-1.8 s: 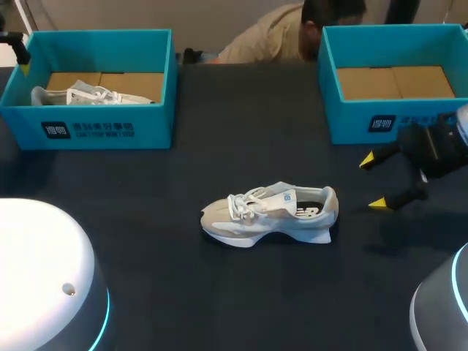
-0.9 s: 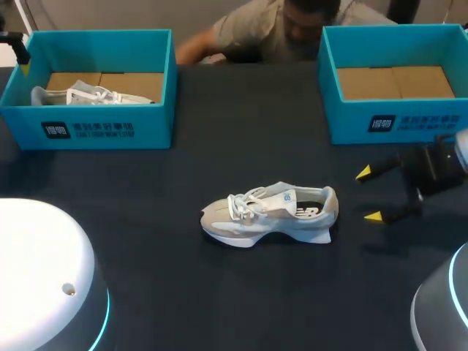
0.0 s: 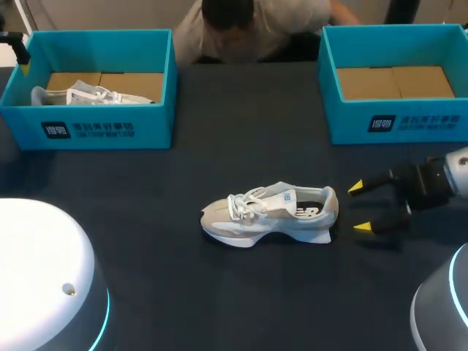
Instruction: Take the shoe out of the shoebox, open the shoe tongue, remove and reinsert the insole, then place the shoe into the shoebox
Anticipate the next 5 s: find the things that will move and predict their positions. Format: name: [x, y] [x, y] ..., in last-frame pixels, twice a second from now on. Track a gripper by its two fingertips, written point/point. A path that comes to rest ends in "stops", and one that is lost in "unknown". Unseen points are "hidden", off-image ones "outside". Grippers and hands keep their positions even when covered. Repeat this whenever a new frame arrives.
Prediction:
robot's left gripper: [24, 72]/outside [24, 72]/outside [24, 72]/outside [24, 72]/outside [24, 72]/outside [24, 72]/outside [24, 72]/outside [27, 71]/outside [43, 62]/[4, 68] [73, 67]/[34, 80] [96, 65]/[65, 89]
robot's right gripper: [356, 229]/[351, 197] [339, 235]/[336, 202] [327, 233]/[324, 201] [316, 235]/[313, 203] [308, 234]/[305, 203] [303, 233]/[301, 206] stops

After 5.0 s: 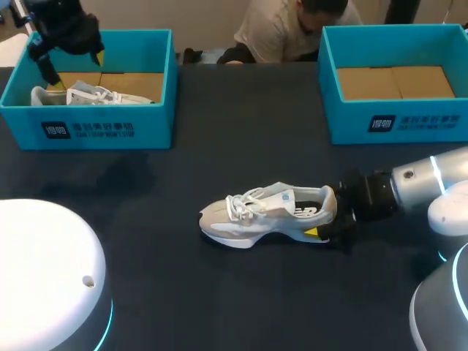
robot's left gripper: [96, 65]/[65, 89] [101, 61]/[85, 93] [107, 65]/[102, 97] [122, 71]/[137, 98] [143, 91]/[176, 107] [178, 104]/[214, 116] [201, 116]/[238, 131] [201, 116]/[238, 131] [218, 137]/[259, 146] [240, 158]/[281, 164] [253, 180]/[294, 181]

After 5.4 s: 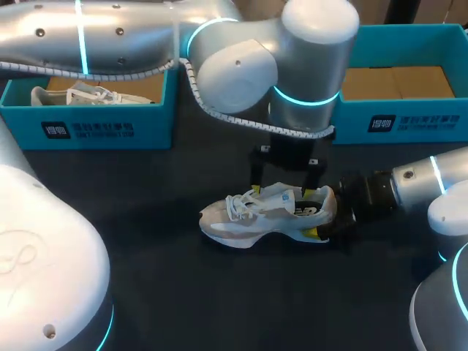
robot's left gripper: [260, 191]/[301, 193] [264, 197]/[303, 200] [260, 203]/[298, 207] [252, 200]/[288, 204] [262, 200]/[271, 201] [246, 193]/[248, 194] [225, 206]/[227, 206] [201, 213]/[210, 213] [187, 214]/[214, 214] [193, 194]/[234, 197] [210, 161]/[246, 175]

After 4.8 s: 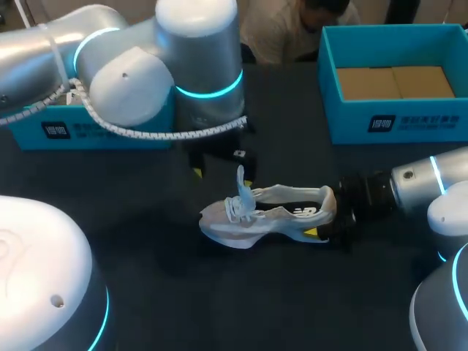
robot's left gripper: [206, 175]/[245, 184] [218, 145]/[248, 166] [254, 142]/[265, 166] [284, 179]/[283, 181] [285, 197]/[285, 198] [300, 197]/[300, 198] [299, 197]/[299, 198] [295, 208]/[295, 209] [291, 219]/[291, 220] [291, 216]/[287, 226] [292, 210]/[285, 232]

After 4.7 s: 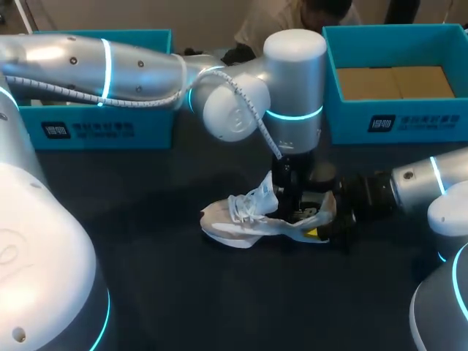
black and blue insole: [268, 216] [268, 216] [268, 215] [267, 214] [266, 208] [271, 204] [281, 204] stops
robot's left gripper: [293, 212]/[287, 229] [292, 212]/[287, 227] [289, 218]/[289, 219] [284, 213]/[284, 213] [279, 206]/[279, 207] [283, 195]/[283, 195] [296, 194]/[296, 195] [305, 187]/[298, 206] [306, 183]/[298, 219] [306, 186]/[302, 227] [310, 184]/[309, 225]

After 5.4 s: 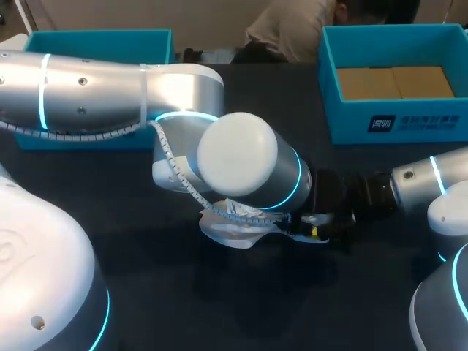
black and blue insole: [284, 205] [284, 205] [284, 205] [284, 205] [284, 204] [286, 201] [297, 191] [308, 182] [322, 165] [331, 145] [336, 133]
robot's left gripper: [312, 183]/[310, 224] [307, 182]/[310, 224] [304, 173]/[309, 214] [304, 179]/[309, 210] [303, 186]/[306, 206] [306, 199]/[306, 202] [312, 194]/[313, 196] [326, 170]/[326, 172] [344, 149]/[344, 151] [349, 128]/[350, 130] [358, 117]/[359, 119]

